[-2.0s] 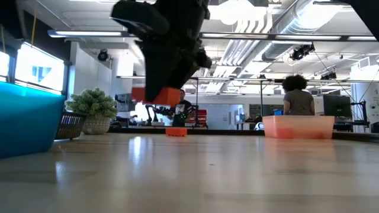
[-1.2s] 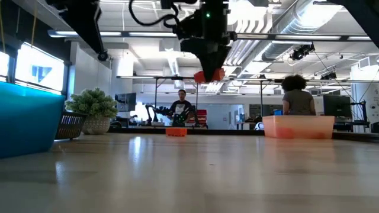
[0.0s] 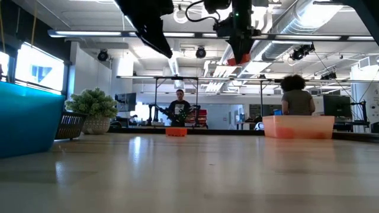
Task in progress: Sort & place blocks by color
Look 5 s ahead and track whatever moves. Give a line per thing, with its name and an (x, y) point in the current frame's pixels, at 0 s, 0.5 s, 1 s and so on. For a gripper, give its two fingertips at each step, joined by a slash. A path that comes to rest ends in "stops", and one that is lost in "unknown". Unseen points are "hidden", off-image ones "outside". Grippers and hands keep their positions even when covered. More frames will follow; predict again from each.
orange-red toy block: (239, 60) (248, 65) (254, 68) (257, 69) (256, 69) (254, 68) stops
orange-red toy block: (176, 132) (176, 132) (176, 132) (176, 132) (176, 132) (176, 132) (176, 132) (176, 132) (178, 132) (185, 133) (185, 133)
robot's left gripper: (171, 59)/(172, 58) (178, 53)/(180, 52) (184, 68)/(187, 67) (184, 85)/(186, 86) (183, 108)/(185, 110) (180, 112)/(183, 115) (180, 117)/(183, 120) (181, 120)/(181, 120) (178, 129)/(178, 129) (186, 131)/(186, 131) (188, 131)/(188, 131)
robot's right gripper: (239, 64)/(242, 63) (248, 69)/(252, 69) (254, 71)/(258, 71) (256, 72)/(260, 72) (255, 72)/(259, 71) (252, 71)/(256, 70) stops

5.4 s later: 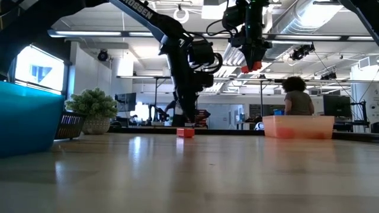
robot's left gripper: (192, 122)/(192, 122) (189, 117)/(189, 118) (185, 115)/(183, 119) (188, 117)/(182, 121) (193, 118)/(185, 121) (196, 111)/(190, 116) (192, 111)/(184, 116) (190, 115)/(180, 119) (187, 122)/(175, 124) (188, 123)/(177, 126) (188, 119)/(177, 123)

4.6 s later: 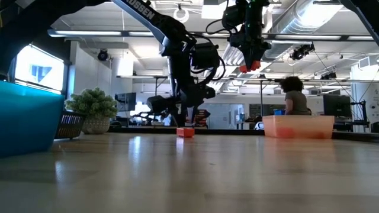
orange-red toy block: (250, 67) (250, 67) (256, 68) (272, 77) (296, 102) (298, 115) (300, 127) (301, 133) stops
robot's left gripper: (189, 122)/(178, 126) (186, 117)/(177, 121) (176, 113)/(167, 118) (176, 93)/(171, 99) (175, 69)/(177, 71) (167, 70)/(170, 69) (168, 70)/(175, 67) (171, 70)/(180, 65) (174, 77)/(183, 72) (175, 93)/(186, 89) (181, 105)/(193, 101)
robot's right gripper: (250, 70)/(253, 71) (250, 70)/(253, 70) (256, 71)/(260, 71) (268, 78)/(273, 78) (302, 104)/(306, 103) (300, 119)/(306, 115) (305, 104)/(314, 100) (282, 78)/(295, 78) (274, 71)/(287, 73) (266, 73)/(276, 75) (263, 72)/(271, 75)

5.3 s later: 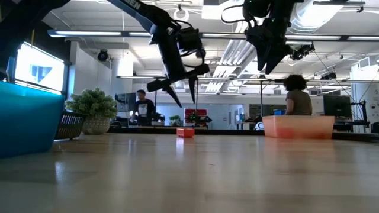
orange-red toy block: (185, 133) (185, 133) (185, 133) (185, 133) (174, 133) (168, 133) (169, 132) (168, 132) (169, 130) (192, 115) (222, 72)
robot's left gripper: (181, 106)/(192, 102) (188, 114)/(201, 109) (185, 118)/(198, 113) (184, 127)/(197, 122) (164, 130)/(178, 128) (164, 120)/(177, 119) (163, 129)/(176, 129) (160, 134)/(173, 134) (165, 134)/(170, 134) (192, 124)/(195, 122) (228, 75)/(230, 70)
robot's right gripper: (260, 72)/(267, 75) (259, 72)/(265, 75) (259, 72)/(265, 75) (259, 72)/(266, 75) (259, 72)/(265, 75) (259, 72)/(265, 75) (258, 72)/(265, 75) (258, 72)/(265, 75) (258, 72)/(265, 75) (254, 64)/(261, 71) (248, 49)/(256, 61)

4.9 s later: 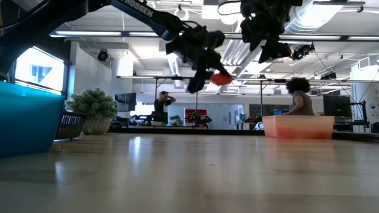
orange-red toy block: (221, 79) (225, 45) (229, 11) (234, 5) (236, 5) (243, 14) (262, 33) (279, 51) (283, 77) (285, 97) (287, 111)
robot's left gripper: (223, 85)/(226, 81) (236, 36)/(236, 31) (233, 11)/(232, 6) (239, 4)/outside (241, 0)/outside (243, 7)/outside (240, 9)/outside (237, 12)/outside (239, 4)/outside outside outside
robot's right gripper: (252, 52)/(260, 63) (226, 33)/(234, 47) (227, 9)/(234, 21) (224, 4)/(231, 16) (225, 6)/(228, 11) (231, 16)/(234, 21) (254, 39)/(258, 42) (279, 58)/(283, 59) (283, 87)/(287, 86) (290, 105)/(294, 104) (291, 115)/(295, 114)

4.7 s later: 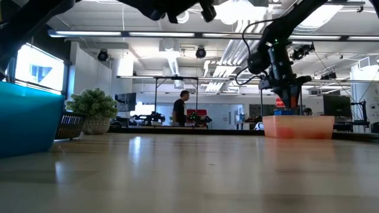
orange-red toy block: (285, 102) (288, 117) (289, 121) (289, 126) (290, 131) stops
robot's right gripper: (291, 109)/(294, 108) (291, 116)/(297, 115) (297, 113)/(304, 111) (279, 103)/(286, 102) (273, 102)/(280, 102) (276, 101)/(283, 102) (265, 98)/(273, 99) (260, 93)/(270, 95) (262, 89)/(273, 91) (283, 80)/(298, 82) (323, 72)/(349, 70)

